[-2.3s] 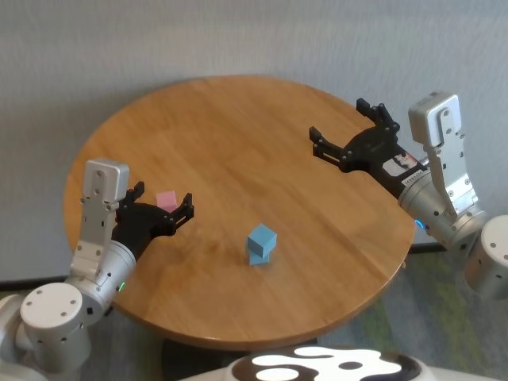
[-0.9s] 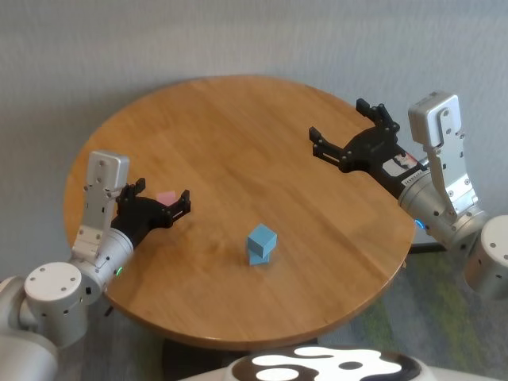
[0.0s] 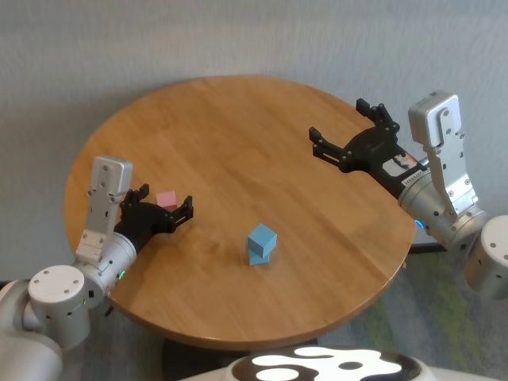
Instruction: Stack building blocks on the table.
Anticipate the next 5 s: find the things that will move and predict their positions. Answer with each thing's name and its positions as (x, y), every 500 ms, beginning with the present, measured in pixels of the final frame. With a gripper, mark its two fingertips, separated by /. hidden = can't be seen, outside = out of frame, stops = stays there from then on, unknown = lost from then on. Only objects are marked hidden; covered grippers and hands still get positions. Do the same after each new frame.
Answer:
pink cube block: (167, 202) (167, 202) (167, 202) (166, 202) (166, 202) (164, 201) (164, 201) (165, 199) (176, 195) (204, 197) (247, 209)
left gripper: (146, 187)/(190, 199) (144, 188)/(188, 201) (144, 188)/(189, 200) (147, 188)/(186, 199) (150, 189)/(184, 198) (154, 190)/(179, 197) (154, 189)/(179, 196) (157, 186)/(182, 195) (169, 179)/(193, 193) (201, 178)/(222, 199) (248, 189)/(264, 214)

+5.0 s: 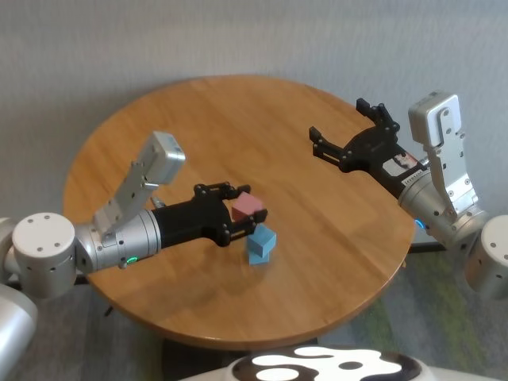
pink cube block: (247, 209) (251, 215) (256, 221) (258, 223) (259, 224) stops
left gripper: (248, 189)/(264, 214) (253, 195)/(269, 220) (258, 202)/(273, 227) (260, 204)/(275, 229) (262, 205)/(276, 230) (264, 205)/(278, 231) (264, 206)/(278, 232) (264, 207)/(277, 232) (262, 202)/(281, 237) (232, 154)/(263, 192) (198, 137)/(236, 170)

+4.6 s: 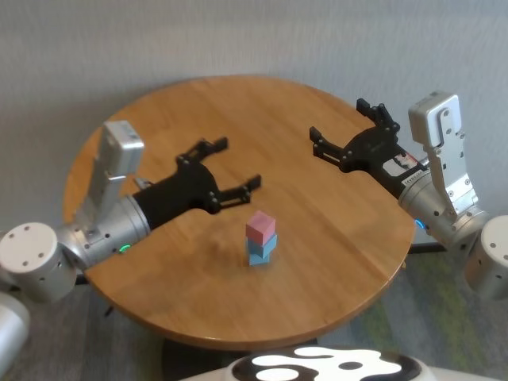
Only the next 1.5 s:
left gripper: (225, 143)/(258, 181) (192, 135)/(231, 167) (162, 130)/(206, 155) (150, 130)/(196, 155)
right gripper: (313, 131)/(360, 103) (311, 132)/(361, 104) (311, 134)/(362, 106) (312, 142)/(363, 112)

